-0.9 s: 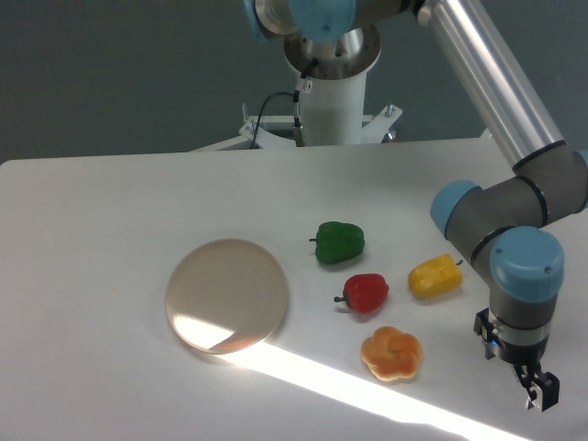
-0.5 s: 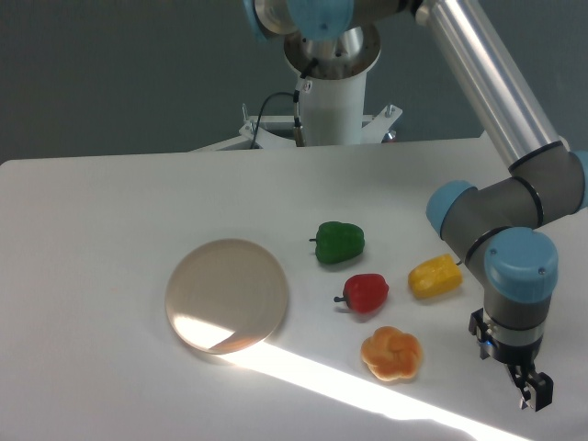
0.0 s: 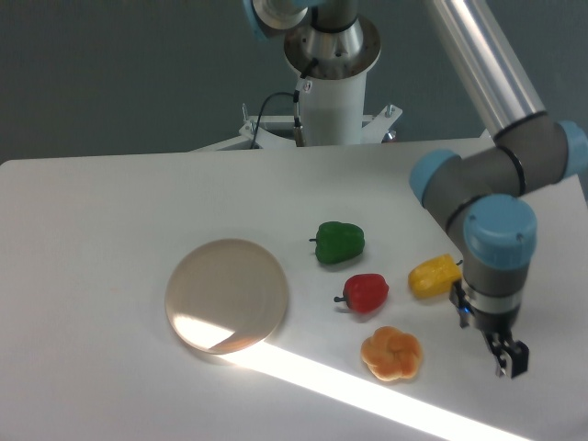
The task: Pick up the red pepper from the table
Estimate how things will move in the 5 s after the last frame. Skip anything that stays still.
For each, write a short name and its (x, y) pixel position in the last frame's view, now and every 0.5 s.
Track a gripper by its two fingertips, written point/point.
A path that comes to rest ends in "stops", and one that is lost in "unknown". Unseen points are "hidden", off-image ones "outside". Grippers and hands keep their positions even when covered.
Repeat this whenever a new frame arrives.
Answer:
red pepper: (366, 293) (366, 293) (366, 293) (366, 293) (366, 293) (366, 293) (366, 293) (375, 294) (413, 300) (451, 307) (481, 306)
gripper: (504, 372)/(469, 327) (441, 305)/(415, 263) (383, 297)/(361, 257) (381, 305)/(359, 265) (377, 307)/(355, 267) (377, 314)/(355, 274) (376, 314)/(355, 275) (374, 309)/(360, 283) (392, 322)/(378, 297) (465, 326)/(448, 299) (507, 322)/(486, 296)

